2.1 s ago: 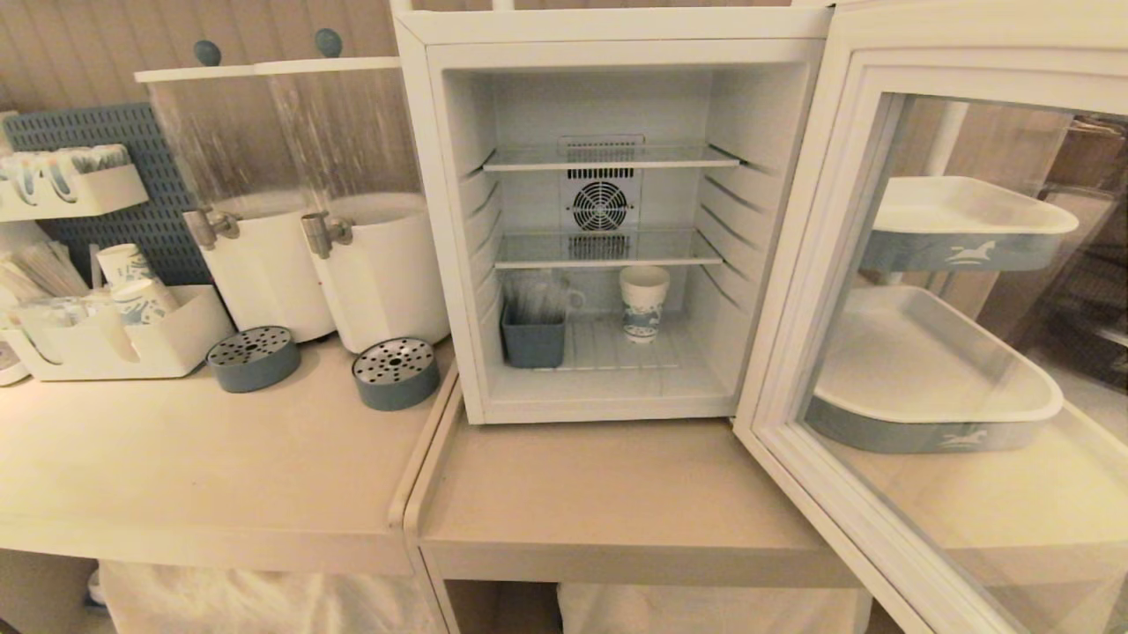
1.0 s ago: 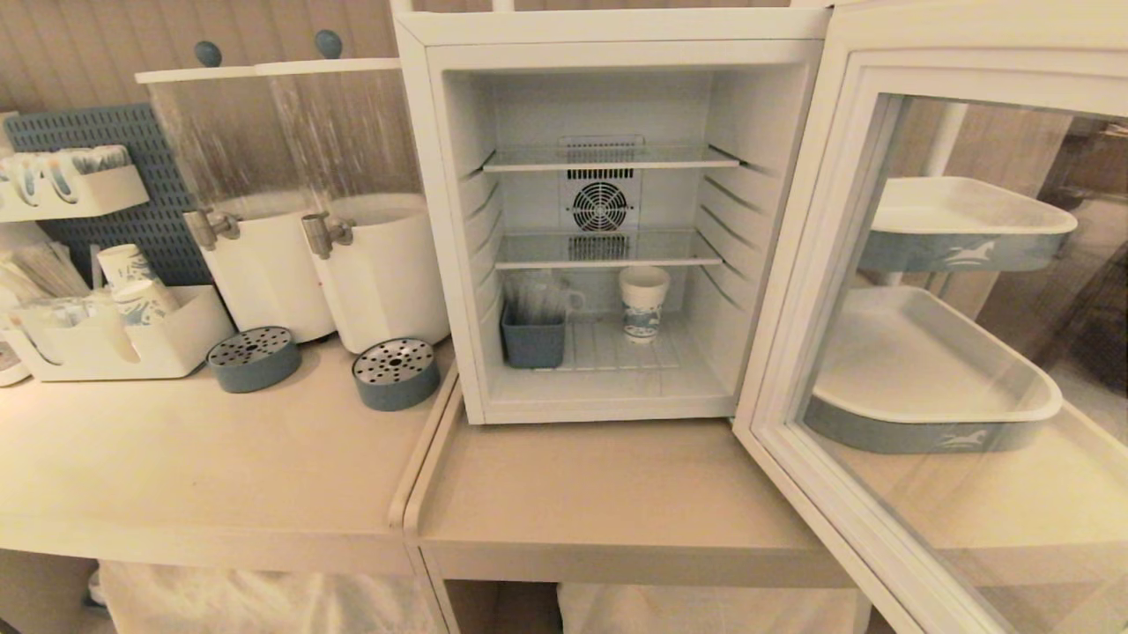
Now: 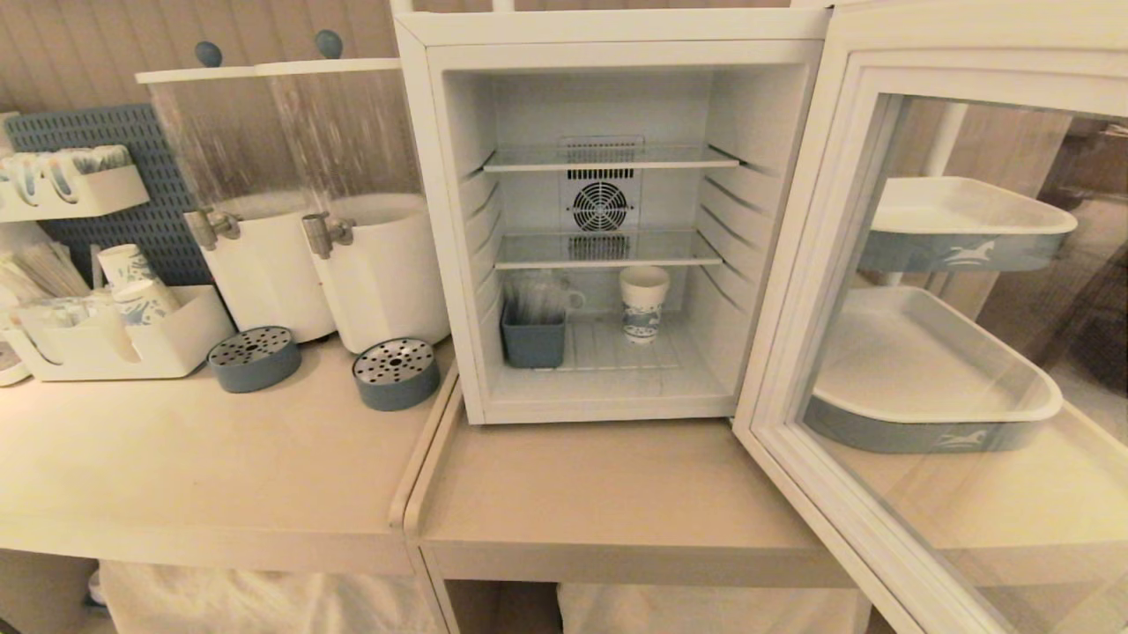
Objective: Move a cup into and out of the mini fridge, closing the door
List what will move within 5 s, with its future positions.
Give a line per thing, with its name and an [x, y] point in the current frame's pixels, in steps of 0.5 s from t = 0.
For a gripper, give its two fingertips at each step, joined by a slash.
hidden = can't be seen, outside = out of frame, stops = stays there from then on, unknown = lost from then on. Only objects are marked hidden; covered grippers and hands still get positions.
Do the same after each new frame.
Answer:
white paper cup with blue print: [643, 303] [637, 286] [630, 270] [657, 264] [694, 260] [744, 259] [775, 261] [798, 275] [823, 291] stops
robot's right gripper: outside outside outside outside outside outside outside outside outside outside [1015, 303]/[1017, 303]

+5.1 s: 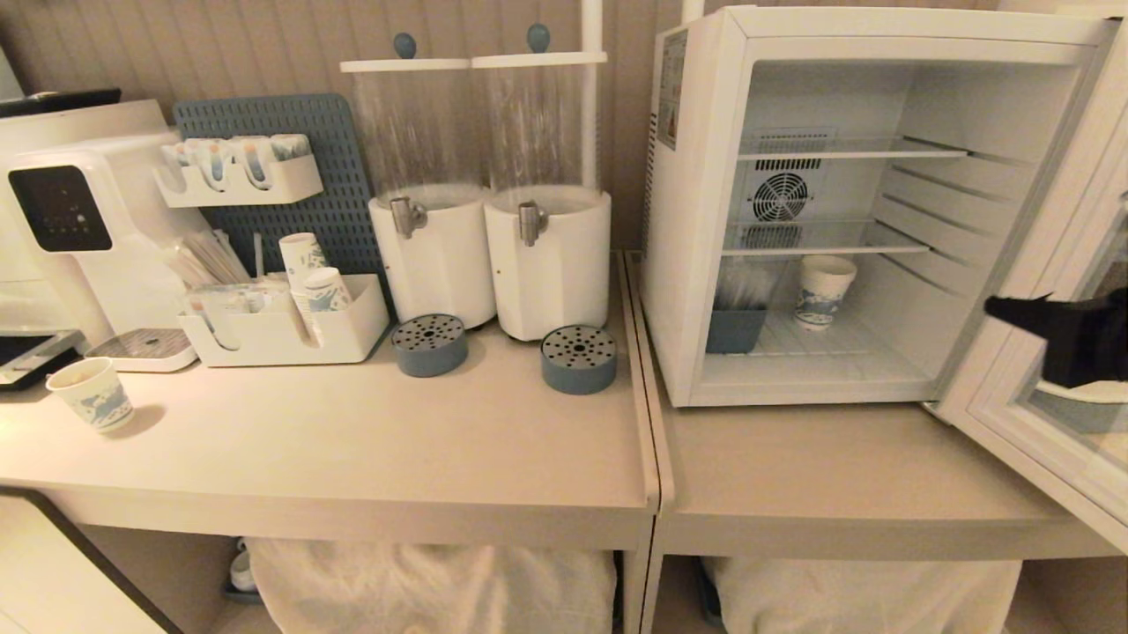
robot's right gripper: [982, 322]/[984, 321] [876, 412]/[878, 412] [852, 380]/[853, 380] [839, 364]/[841, 364] [811, 357]/[856, 353] [799, 340]/[861, 334] [795, 317]/[862, 311] [787, 316]/[854, 311] [783, 313]/[849, 308] [798, 312]/[838, 309] [807, 309]/[841, 307]

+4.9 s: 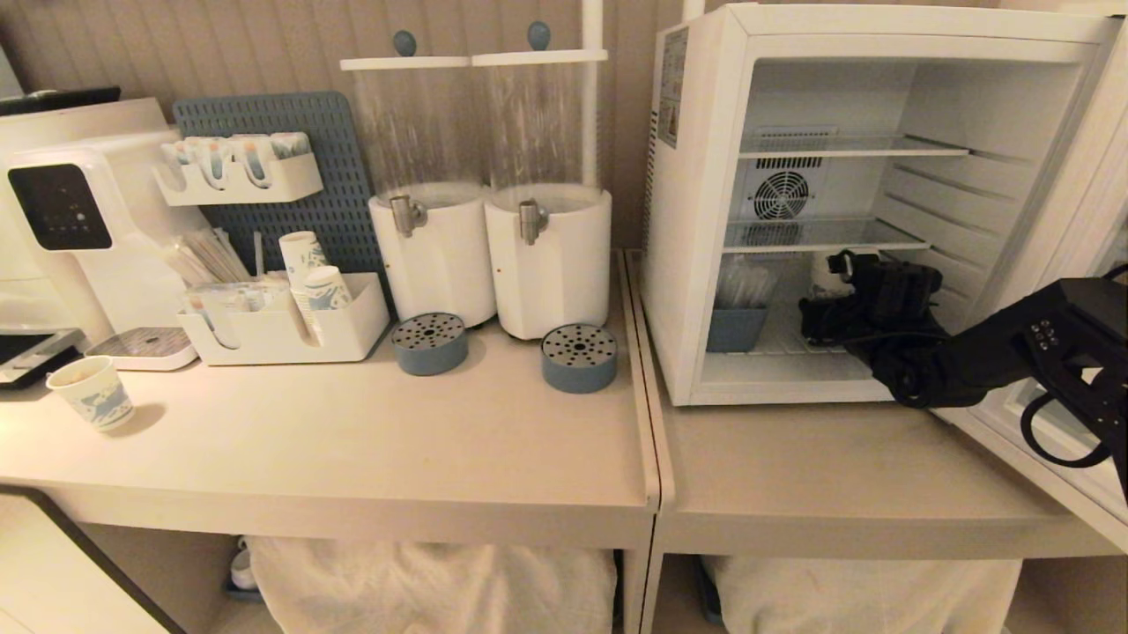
white paper cup with blue print: [834, 285] [855, 298] [877, 312] [905, 326] [1020, 361] hidden hidden hidden hidden hidden hidden
robot's right gripper: [806, 309]/[841, 307] [815, 320]/[850, 319] [837, 330]/[877, 328] [862, 354]/[905, 352] [932, 389]/[984, 388] outside outside outside outside stops

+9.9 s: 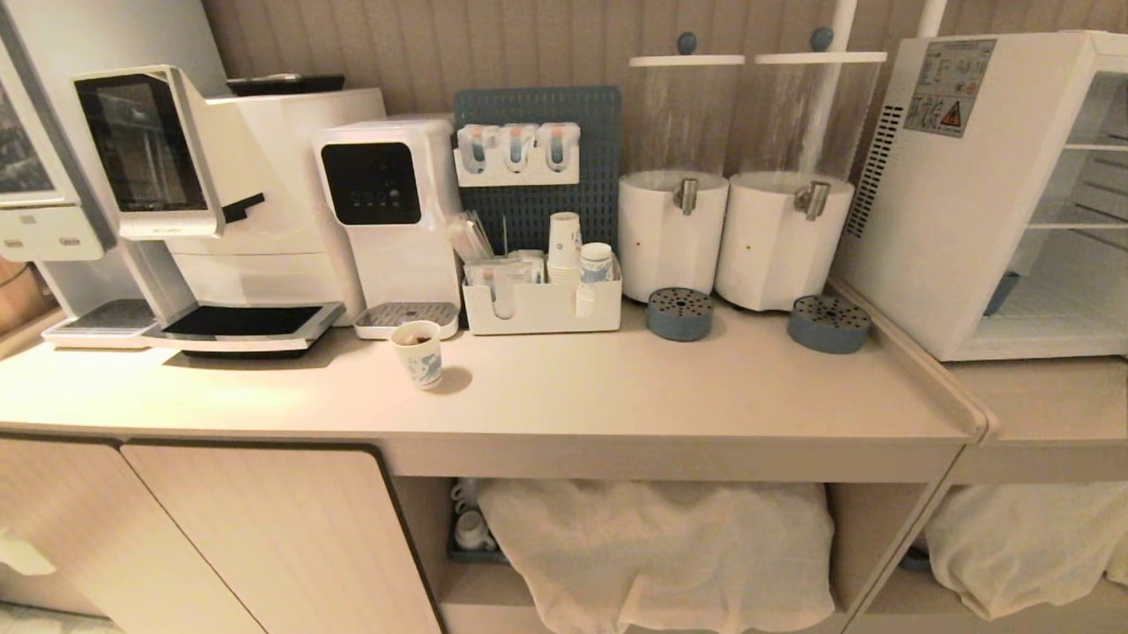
white paper cup with blue print: hidden hidden hidden [1054, 257] [925, 343] [850, 380] [816, 366] [806, 353] [805, 351] [797, 355] [789, 359]
robot's right gripper: outside outside outside [1036, 291]/[1094, 295] [868, 378]/[894, 371] [814, 425]/[835, 408] [787, 402]/[808, 386] [783, 392]/[806, 380] [786, 403]/[811, 390] [774, 414]/[798, 401] [760, 418]/[784, 404]

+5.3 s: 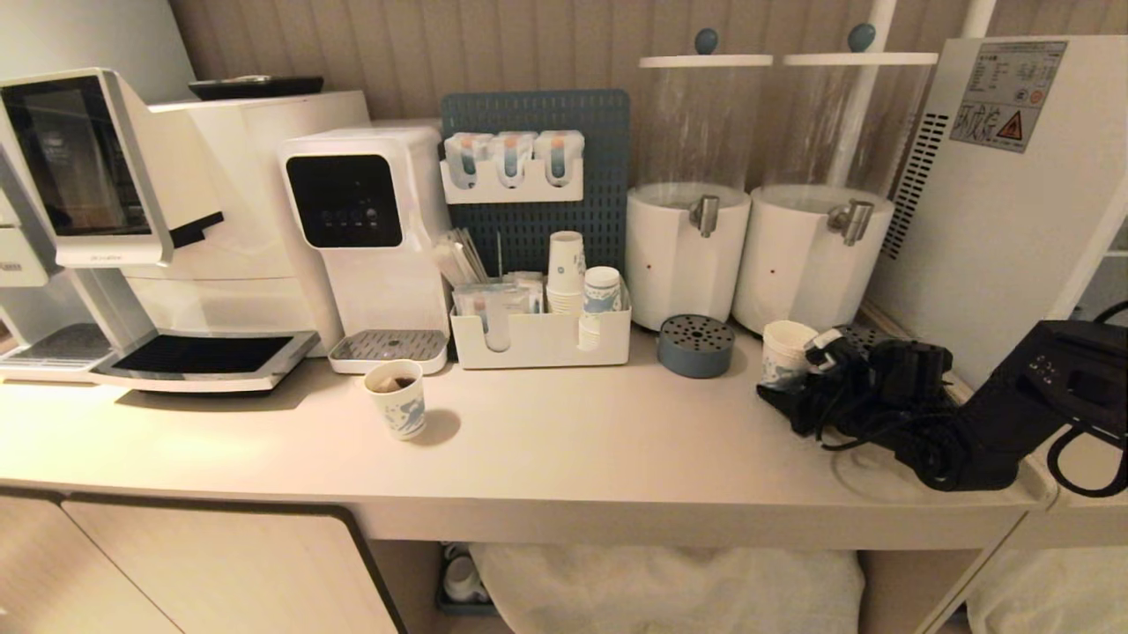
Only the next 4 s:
robot's right gripper: [758, 424]/[784, 408] [759, 430]/[789, 411] [771, 441]/[806, 419] [798, 445]/[844, 416] [905, 445]/[928, 431] [1094, 541]/[1095, 539] outside outside outside

